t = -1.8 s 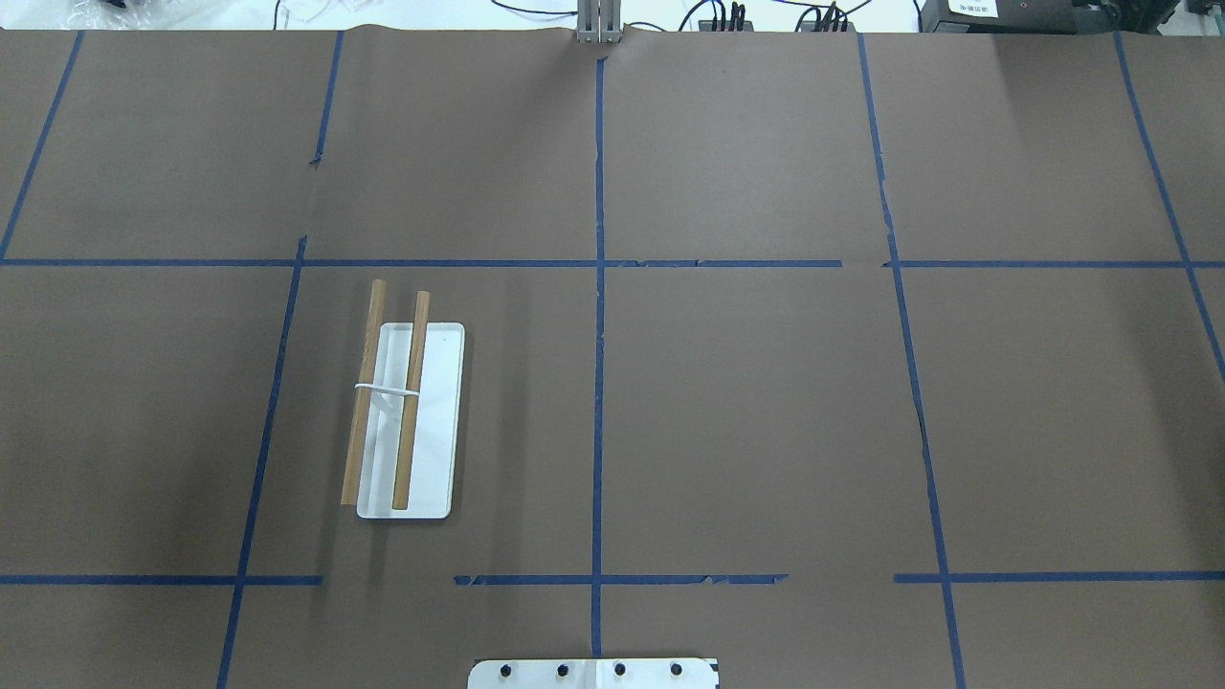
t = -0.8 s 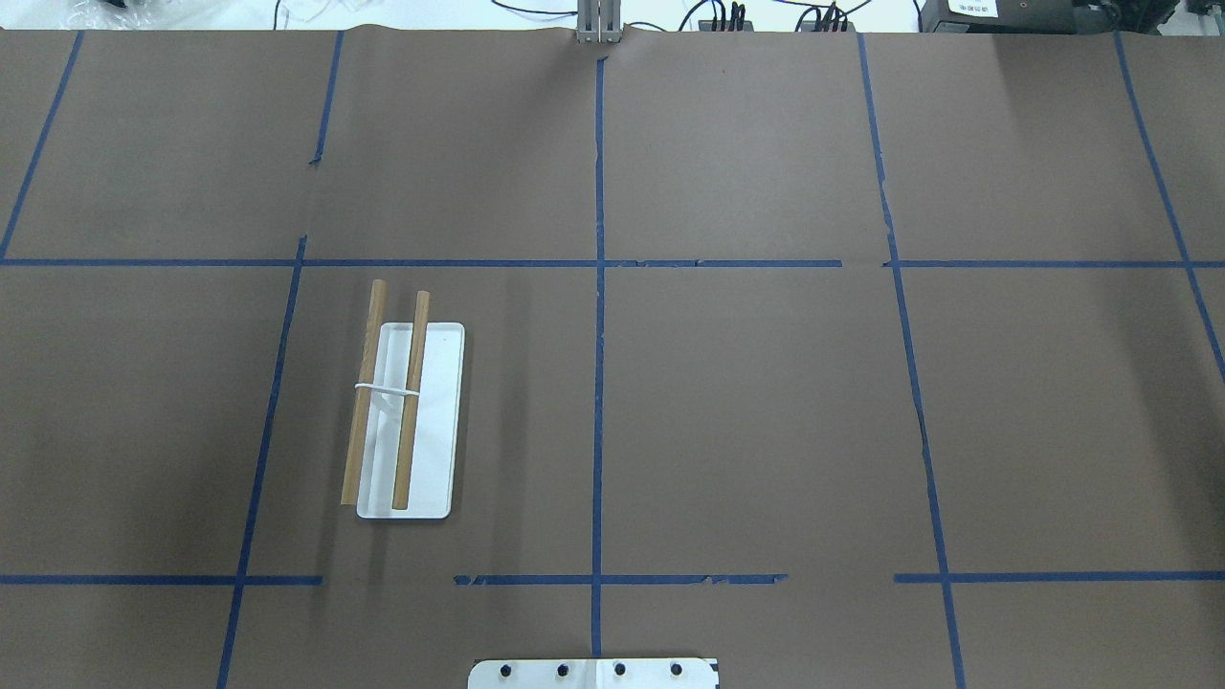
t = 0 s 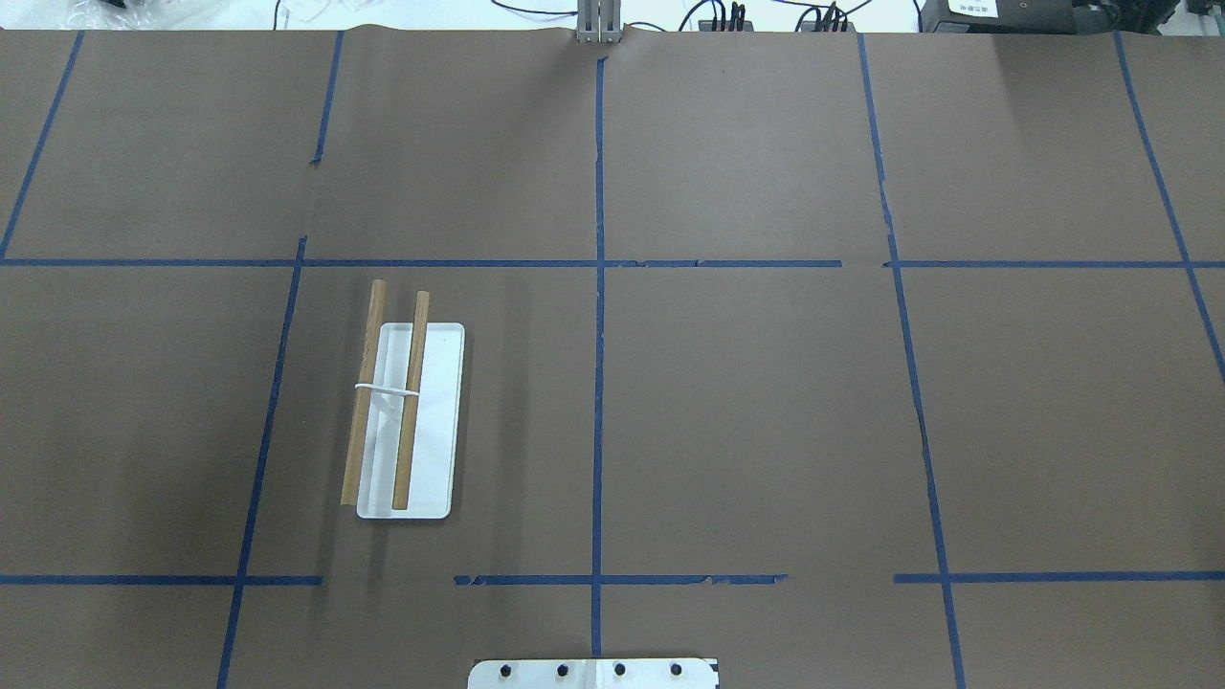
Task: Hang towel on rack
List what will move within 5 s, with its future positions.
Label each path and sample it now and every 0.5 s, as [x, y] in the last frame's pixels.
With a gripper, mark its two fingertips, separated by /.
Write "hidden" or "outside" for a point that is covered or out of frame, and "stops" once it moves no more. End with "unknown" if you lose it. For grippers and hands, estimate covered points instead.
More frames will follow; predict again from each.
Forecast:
purple towel: hidden hidden hidden hidden hidden [1161, 194] [945, 177] [729, 159] [645, 151] [604, 184] [578, 224]
robot's left gripper: outside outside outside outside outside outside outside [60, 87]/[122, 81] [250, 162]/[305, 121] [371, 200]/[424, 136] [453, 231]/[508, 155]
robot's right gripper: outside outside outside outside outside [1167, 169]/[1173, 167] [897, 136]/[903, 133] [692, 153]/[700, 151] [625, 138]/[634, 137] [593, 175]/[603, 174] [564, 221]/[574, 219]

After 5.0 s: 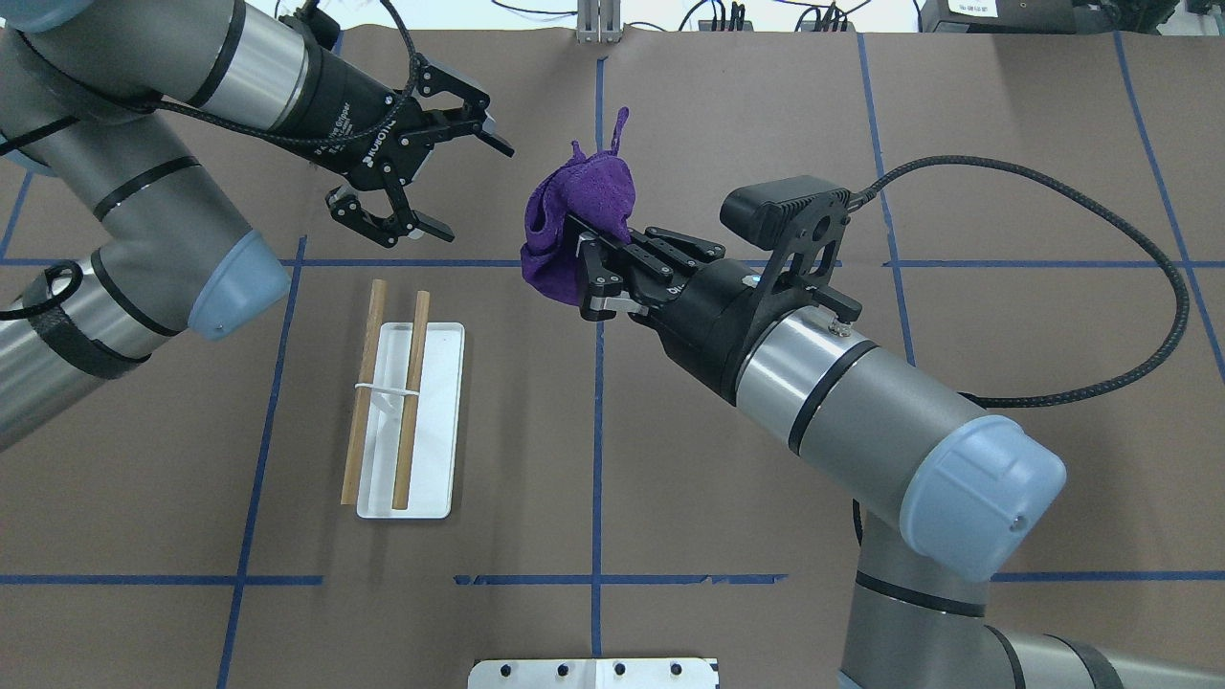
purple towel: [578, 224] [573, 226] [568, 228] [562, 228] [560, 228] [555, 232] [533, 302] [536, 302] [538, 294] [536, 289] [494, 242]
robot's left gripper: [453, 231]/[508, 155] [514, 276]/[574, 202] [532, 282]/[593, 209] [561, 270]/[583, 244] [563, 261]/[564, 260] [560, 263]/[561, 261] [556, 262]/[557, 261] [549, 265]/[551, 264] [548, 261]/[550, 260] [544, 221]/[545, 219] [506, 168]/[507, 167]
robot's right gripper: [564, 221]/[574, 219] [558, 223]/[568, 221] [551, 225]/[561, 223] [548, 224]/[558, 222] [547, 225]/[557, 223] [528, 233]/[570, 225] [521, 256]/[606, 235] [639, 258]/[714, 230] [900, 186]/[956, 160] [1109, 150]/[1166, 134] [1191, 261]/outside

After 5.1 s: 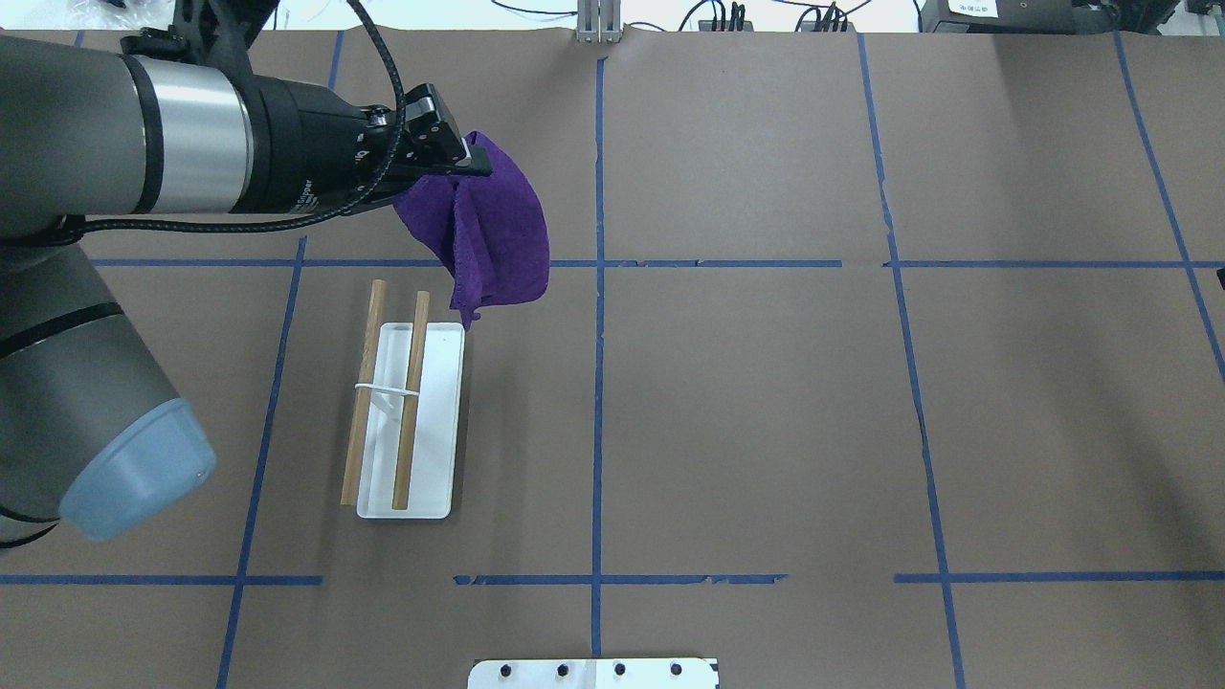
purple towel: [480, 226] [449, 280] [441, 344] [391, 393] [353, 377] [352, 374] [395, 395] stops
robot's left gripper: [488, 164]/[489, 163] [433, 193]/[435, 192] [439, 299]/[441, 298] [358, 324]/[359, 323] [250, 294]/[252, 293] [224, 284]/[233, 280] [190, 298]/[259, 280] [127, 263]/[221, 263] [23, 193]/[115, 213] outside outside
robot's right gripper: [1206, 282]/outside outside outside outside outside outside outside outside outside outside outside

